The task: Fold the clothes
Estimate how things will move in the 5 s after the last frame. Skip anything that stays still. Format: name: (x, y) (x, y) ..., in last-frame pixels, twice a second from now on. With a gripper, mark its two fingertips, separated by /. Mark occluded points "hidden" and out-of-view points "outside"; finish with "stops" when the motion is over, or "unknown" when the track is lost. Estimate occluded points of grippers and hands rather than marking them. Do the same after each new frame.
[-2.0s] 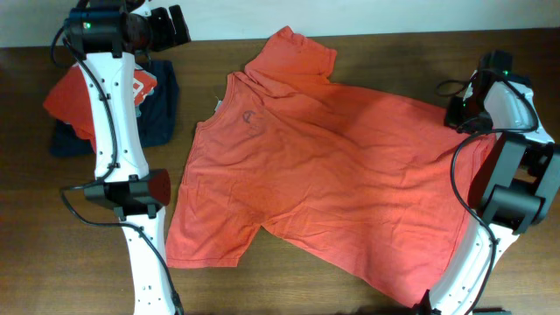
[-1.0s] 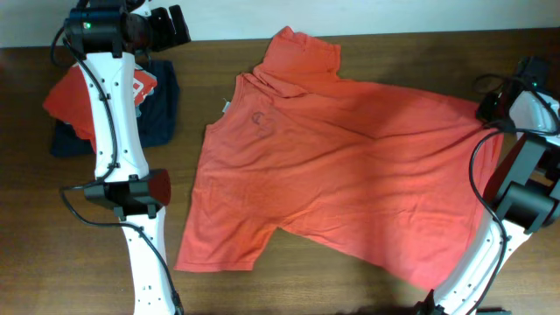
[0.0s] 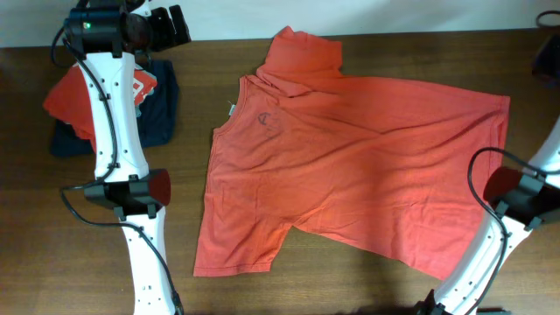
robot's left gripper: (146, 45)/(187, 31) (146, 45)/(187, 31) (146, 45)/(187, 31) (146, 45)/(187, 31) (146, 45)/(187, 31) (146, 45)/(187, 31) (146, 45)/(187, 31) (146, 45)/(187, 31) (146, 45)/(187, 31) (148, 48)/(188, 34) (174, 77)/(211, 60)
robot's right gripper: (538, 72)/(551, 79) (543, 66)/(556, 75) (509, 170)/(526, 181) (464, 225)/(488, 250) (484, 254)/(497, 281) (471, 268)/(480, 294) (468, 271)/(477, 296) (467, 273)/(471, 286) (472, 276)/(472, 276) (478, 262)/(478, 263) (469, 246)/(470, 250)

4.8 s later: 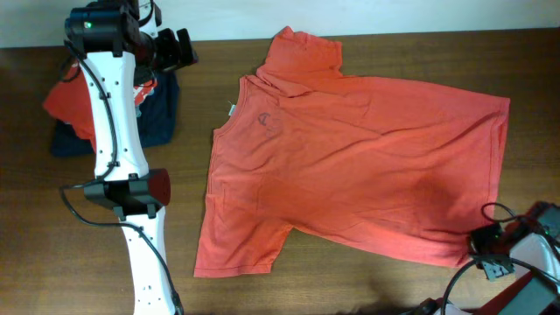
orange-red T-shirt: (348, 160) (348, 159) (348, 159) (348, 159) (348, 159) (348, 159) (348, 159) (348, 159) (349, 159) (353, 155) (361, 145)
robot's left gripper: (160, 75)/(198, 59) (171, 102)/(213, 88) (181, 197)/(222, 182) (189, 241)/(226, 233) (187, 237)/(225, 230) (189, 256)/(222, 247) (189, 265)/(218, 254) (195, 272)/(222, 258) (210, 264)/(210, 264) (216, 197)/(216, 197) (218, 150)/(218, 150)
robot's right gripper: (472, 249)/(474, 254) (469, 247)/(470, 249) (467, 244)/(469, 249) (467, 243)/(469, 249) (466, 243)/(469, 249) (466, 243)/(469, 249) (466, 243)/(469, 249) (466, 242)/(469, 249) (466, 246)/(466, 246) (467, 243)/(467, 243) (481, 229)/(481, 230)

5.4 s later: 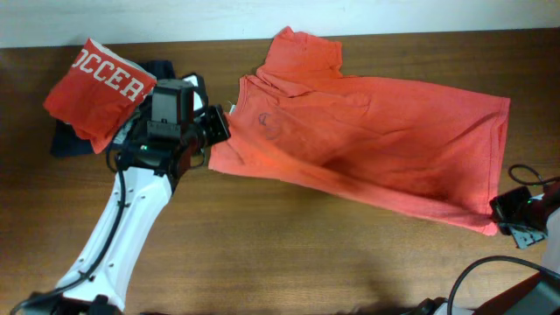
robot's left gripper: (219, 116)/(219, 116) (236, 95)/(236, 95) (250, 91)/(250, 91) (250, 93)/(250, 93) (251, 93)/(251, 93) (246, 85)/(262, 83) (230, 57)/(252, 55) (205, 63)/(246, 56) stops
robot's right gripper: (494, 217)/(494, 217) (506, 202)/(506, 202) (497, 190)/(497, 190) (500, 183)/(500, 184) (508, 175)/(509, 177) (498, 154)/(512, 174) (487, 138)/(503, 151) (406, 126)/(406, 126) (357, 164)/(357, 164) (354, 166)/(355, 166) (365, 143)/(365, 143)

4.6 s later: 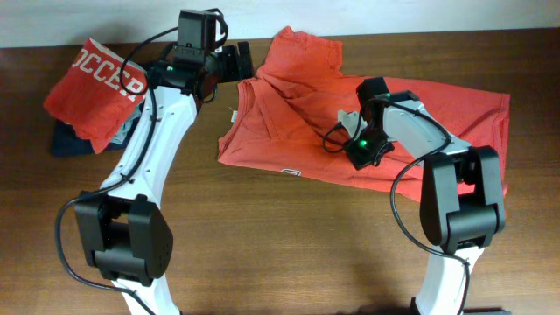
robot's left gripper: (205, 63)/(246, 56) (205, 63)/(246, 56) (205, 63)/(246, 56) (205, 63)/(246, 56) (205, 63)/(246, 56) (205, 63)/(246, 56) (205, 63)/(246, 56) (201, 109)/(241, 103) (242, 146)/(243, 146) (246, 157)/(246, 157) (237, 161)/(237, 161)
robot's right gripper: (356, 162)/(356, 162) (368, 134)/(368, 134) (381, 142)/(381, 142) (394, 170)/(394, 170) (403, 164)/(403, 164) (415, 165)/(415, 165) (410, 166)/(410, 166) stops

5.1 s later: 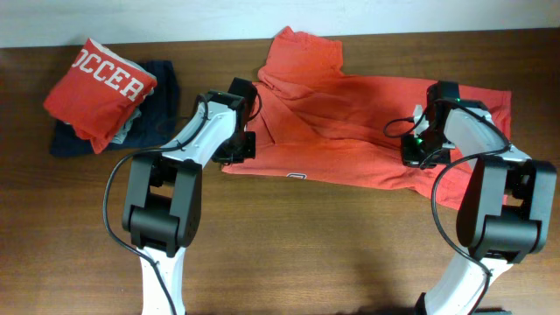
robot's left gripper: (235, 161)/(235, 161) (223, 159)/(224, 159) stops
robot's right gripper: (409, 164)/(411, 164) (408, 150)/(414, 150) (406, 152)/(406, 152) (396, 174)/(396, 174) (400, 154)/(400, 154) (419, 140)/(421, 140) (413, 169)/(414, 169) (438, 146)/(442, 147) (456, 165)/(457, 165) (467, 203)/(467, 203) (474, 180)/(475, 180)

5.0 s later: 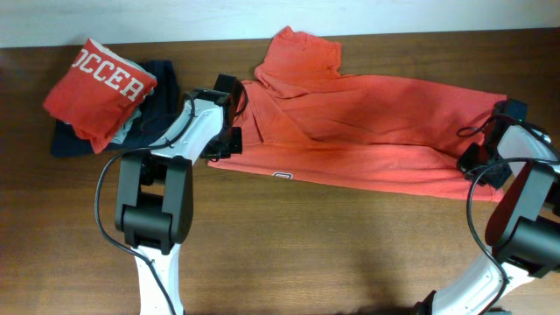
robot's right gripper: (474, 180)/(475, 180) (491, 152)/(494, 153) (500, 178)/(514, 193) (478, 173)/(493, 187) (476, 160)/(485, 170) (471, 132)/(483, 147) (469, 151)/(479, 164) (479, 174)/(488, 184) (478, 187)/(478, 188) (474, 184)/(474, 184) (482, 171)/(482, 172)

